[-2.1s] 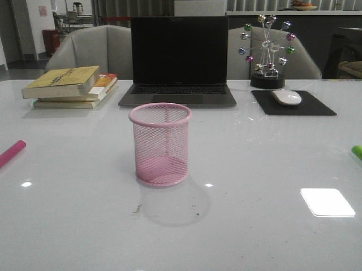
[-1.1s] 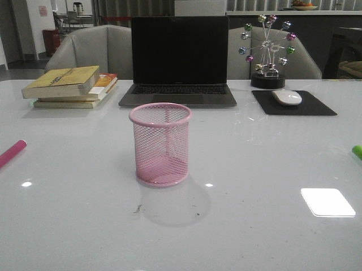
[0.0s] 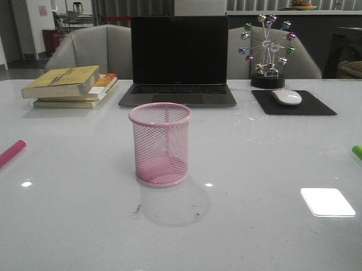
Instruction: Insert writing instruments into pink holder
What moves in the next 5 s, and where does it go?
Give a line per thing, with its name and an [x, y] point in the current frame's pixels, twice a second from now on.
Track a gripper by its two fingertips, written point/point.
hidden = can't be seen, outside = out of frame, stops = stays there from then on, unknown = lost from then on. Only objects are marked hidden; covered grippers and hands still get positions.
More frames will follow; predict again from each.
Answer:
green marker pen: [359, 153] [359, 153] [359, 153] [359, 153] hidden hidden [270, 79] [183, 62] [164, 113] [156, 131] [155, 132]
robot's right gripper: outside outside outside [361, 163]/outside outside [347, 113]/outside [223, 19]/[241, 19] [158, 25]/[176, 24] [148, 88]/[168, 84] [161, 52]/[188, 49] [311, 31]/[342, 25]

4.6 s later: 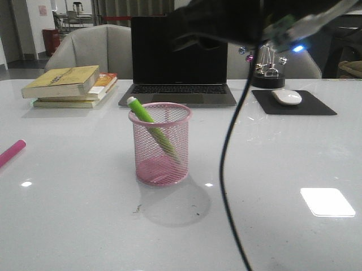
pink marker pen: [9, 155] [9, 155] [9, 155] [9, 155] [9, 155] [9, 155] [7, 155] [6, 156] [5, 143] [50, 96] [122, 52]
robot's left gripper: outside outside outside outside outside/[8, 133] outside/[23, 151] outside/[21, 151] outside/[17, 156] [3, 151]/[15, 151] [26, 70]/[38, 69] [129, 7]/[143, 5]
robot's right gripper: [175, 43]/[203, 40] [344, 32]/outside outside stops

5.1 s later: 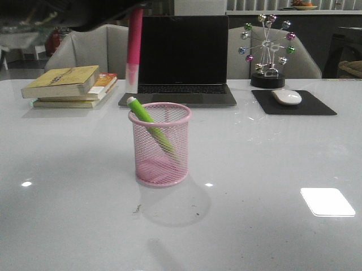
pink marker pen: [134, 45] [169, 72] [168, 128] [161, 130] stops
robot's left gripper: [143, 5]/[157, 3] [182, 49]/[196, 50] [182, 68]/[208, 71] [91, 14]/[116, 15] outside outside outside outside outside outside outside

